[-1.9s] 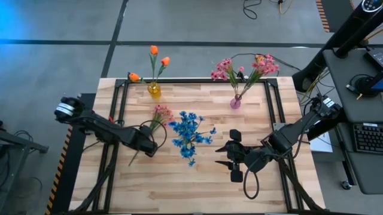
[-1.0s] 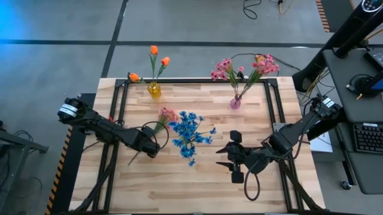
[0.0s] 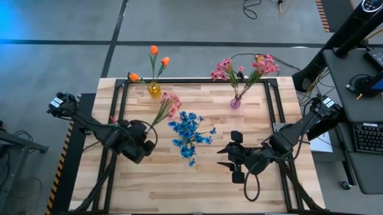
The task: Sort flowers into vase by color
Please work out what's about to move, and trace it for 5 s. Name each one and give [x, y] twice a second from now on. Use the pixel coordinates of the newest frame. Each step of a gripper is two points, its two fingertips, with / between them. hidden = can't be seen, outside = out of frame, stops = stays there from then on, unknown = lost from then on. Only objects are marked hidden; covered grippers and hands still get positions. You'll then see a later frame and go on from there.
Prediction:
pink flower sprig: [160, 118] [158, 103] [151, 122] [161, 158] [176, 197] [187, 211] [195, 206] [202, 204] [206, 202] [206, 200] [208, 191]
robot's left gripper: [147, 134]/[147, 134] [147, 123]/[147, 123] [144, 132]/[144, 132] [159, 164]/[159, 164] [175, 207]/[175, 207] [189, 205]/[189, 205] [190, 195]/[190, 195] [195, 190]/[195, 190] [196, 187]/[196, 187] [196, 187]/[196, 187] [196, 187]/[196, 191]
robot's right gripper: [218, 162]/[218, 154] [218, 162]/[218, 154] [221, 158]/[221, 149] [215, 167]/[215, 158] [221, 183]/[220, 173] [221, 194]/[220, 185] [207, 201]/[208, 191] [201, 202]/[201, 190] [195, 199]/[195, 185] [195, 193]/[195, 188] [195, 191]/[195, 191]

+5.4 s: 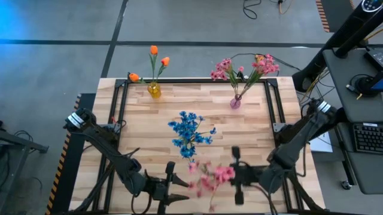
pink flower sprig: [211, 179] [227, 134] [243, 88] [250, 71] [251, 68] [250, 67] stops
robot's left gripper: [192, 188]/[190, 198] [185, 183]/[183, 192] [174, 163]/[173, 171] [164, 141]/[165, 149] [164, 140]/[165, 148] stops
robot's right gripper: [211, 176]/[211, 176] [227, 131]/[227, 131] [238, 100]/[238, 100] [242, 83]/[242, 83] [245, 78]/[246, 78] [243, 77]/[243, 77] [242, 79]/[242, 79] [243, 78]/[243, 78] stops

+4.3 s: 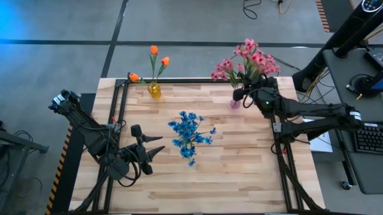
pink flower sprig: [250, 65] [248, 66] [247, 68] [244, 70] [238, 74] stops
robot's left gripper: [163, 138]/[165, 146] [163, 138]/[165, 145] [163, 138]/[165, 145] [163, 138]/[165, 145] [163, 138]/[165, 145] [163, 138]/[165, 146] [165, 145]/[166, 153] [167, 164]/[165, 173] [152, 151]/[150, 160] [144, 133]/[142, 141] [135, 129]/[133, 137]
robot's right gripper: [244, 75]/[244, 75] [243, 75]/[243, 75] [242, 76]/[242, 76] [239, 77]/[244, 75] [239, 80]/[246, 77] [238, 85]/[245, 81] [233, 100]/[238, 93] [235, 108]/[240, 100] [238, 128]/[239, 118] [238, 129]/[236, 118] [243, 122]/[242, 112]

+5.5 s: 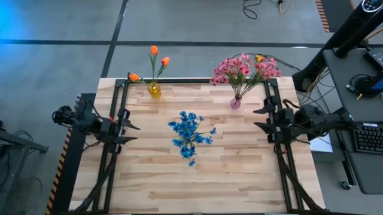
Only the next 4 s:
robot's left gripper: [139, 131]/[138, 138] [147, 136]/[145, 143] [149, 133]/[148, 140] stops
robot's right gripper: [252, 123]/[251, 113] [251, 124]/[250, 115] [246, 128]/[246, 120] stops

